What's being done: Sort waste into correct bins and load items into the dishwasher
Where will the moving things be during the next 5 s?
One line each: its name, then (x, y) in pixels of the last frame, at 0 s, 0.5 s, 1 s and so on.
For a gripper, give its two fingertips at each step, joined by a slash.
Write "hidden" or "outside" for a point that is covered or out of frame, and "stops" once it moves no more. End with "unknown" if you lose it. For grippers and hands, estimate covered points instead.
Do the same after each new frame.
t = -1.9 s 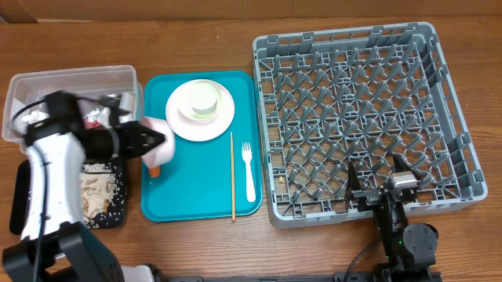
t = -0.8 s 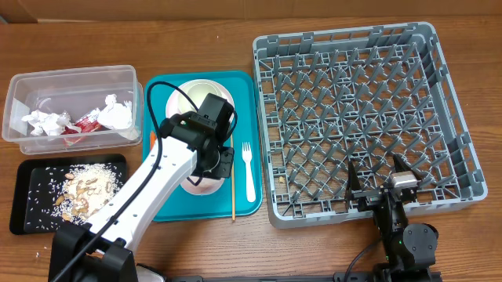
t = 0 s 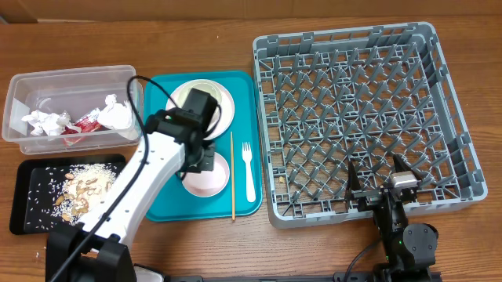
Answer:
robot's left gripper: (194, 164)/(194, 164) (151, 158)/(162, 156) (149, 162)/(167, 157) (150, 160)/(162, 155) (138, 159)/(151, 154) (142, 158)/(156, 153) (147, 157)/(160, 152) (153, 157)/(164, 153) (156, 160)/(165, 158) (152, 166)/(165, 163) (155, 167)/(161, 166)

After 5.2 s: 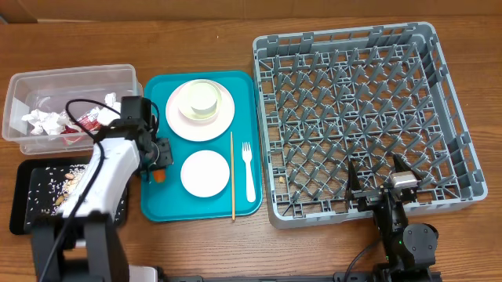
orange carrot: (156, 157) (127, 157) (77, 176) (66, 178) (69, 172) stops
robot's left gripper: (154, 161)/(161, 160) (138, 156)/(145, 153) (77, 180)/(81, 174) (65, 185)/(65, 178) (72, 177)/(72, 171) (66, 178)/(65, 165) (63, 155)/(64, 139) (103, 108)/(110, 95) (175, 97)/(195, 91) (180, 105)/(202, 101) (178, 93)/(196, 88)

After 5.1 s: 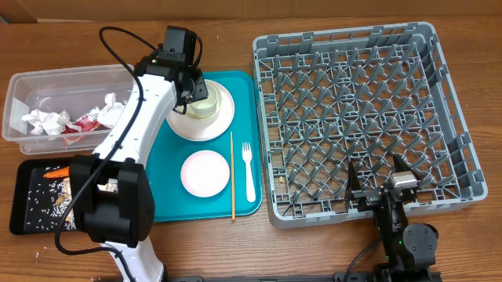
white cup: (202, 98) (202, 98) (204, 99) (195, 86) (236, 96) (253, 98) (249, 97) (253, 100) (265, 107) (269, 109) (269, 109)
robot's left gripper: (180, 95)/(197, 90) (187, 102)/(195, 100) (191, 104)/(192, 104) (179, 88)/(179, 88) (219, 92)/(219, 92) (239, 97)/(239, 97) (228, 90)/(228, 90) (235, 91)/(235, 91) (253, 100)/(253, 100) stops
robot's right gripper: (351, 162)/(394, 155) (351, 162)/(393, 155) (351, 162)/(394, 155) (351, 162)/(393, 155) (351, 162)/(393, 155) (347, 163)/(386, 156) (325, 178)/(351, 162) (316, 145)/(339, 145) (304, 163)/(303, 136) (300, 161)/(293, 125) (294, 157)/(291, 120)

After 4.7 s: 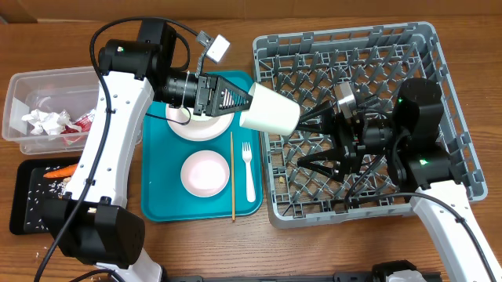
white cup: (270, 110) (269, 109) (265, 109) (270, 113) (275, 117) (277, 118) (278, 118) (277, 114) (284, 106) (323, 87) (362, 67)
robot's left gripper: (256, 101)/(256, 101) (255, 103)/(255, 103) (247, 101)/(247, 101) (258, 107)/(258, 107) (258, 110)/(258, 110) (261, 111)/(261, 111) (264, 112)/(264, 112) (261, 111)/(264, 113) (226, 100)/(232, 101) (208, 108)/(216, 108) (202, 110)/(212, 110)
robot's right gripper: (298, 161)/(291, 125) (291, 151)/(289, 115) (284, 143)/(286, 108) (284, 147)/(282, 108) (286, 144)/(281, 104) (286, 142)/(281, 106) (285, 137)/(282, 110) (285, 133)/(283, 112) (282, 119)/(284, 100) (314, 85)/(327, 85) (354, 82)/(376, 87)

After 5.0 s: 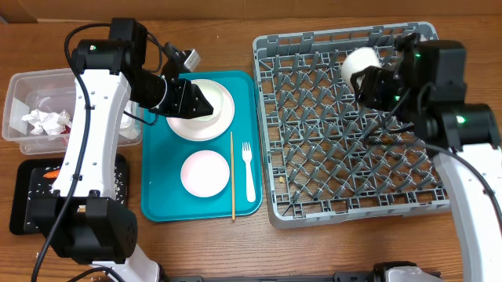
white cup: (362, 67) (344, 105) (340, 125) (342, 128) (342, 128) (340, 122) (336, 119) (335, 120) (328, 123) (327, 125) (326, 127)
robot's left gripper: (202, 110)/(212, 110) (201, 111)/(211, 111) (200, 114)/(210, 114) (200, 114)/(210, 114) (200, 114)/(210, 114) (200, 114)/(210, 113) (200, 114)/(210, 113) (200, 114)/(210, 114) (198, 116)/(212, 115) (196, 112)/(206, 111) (165, 129)/(182, 127)
robot's right gripper: (354, 82)/(376, 87) (332, 118)/(353, 118) (332, 127)/(354, 126) (332, 128)/(353, 128) (330, 127)/(352, 127) (328, 122)/(349, 122) (325, 120)/(346, 119) (324, 121)/(345, 121) (316, 122)/(351, 121) (314, 120)/(349, 120) (291, 140)/(324, 138)

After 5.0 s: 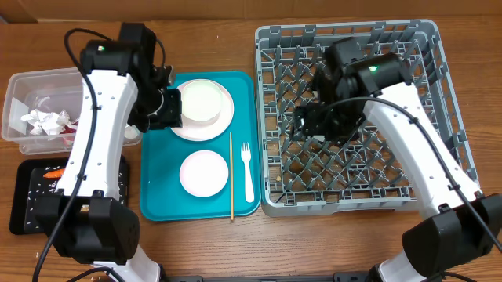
pink bowl: (204, 173) (205, 162) (206, 151) (218, 138) (230, 135) (235, 135) (241, 128) (248, 99) (289, 37) (320, 24) (314, 43)
robot's left gripper: (165, 129)/(182, 127) (176, 172)/(191, 170) (185, 177)/(185, 177) (194, 138)/(194, 138) (207, 138)/(208, 138) (211, 139)/(211, 139) (212, 139)/(217, 138) (172, 125)/(199, 116) (155, 126)/(191, 112) stops
robot's right gripper: (291, 140)/(324, 138) (287, 143)/(320, 140) (285, 142)/(322, 139) (282, 141)/(318, 138) (263, 142)/(296, 135) (251, 137)/(275, 129) (264, 126)/(264, 126) (262, 99)/(262, 99) (326, 37)/(326, 37) (335, 44)/(335, 44) (328, 57)/(328, 57)

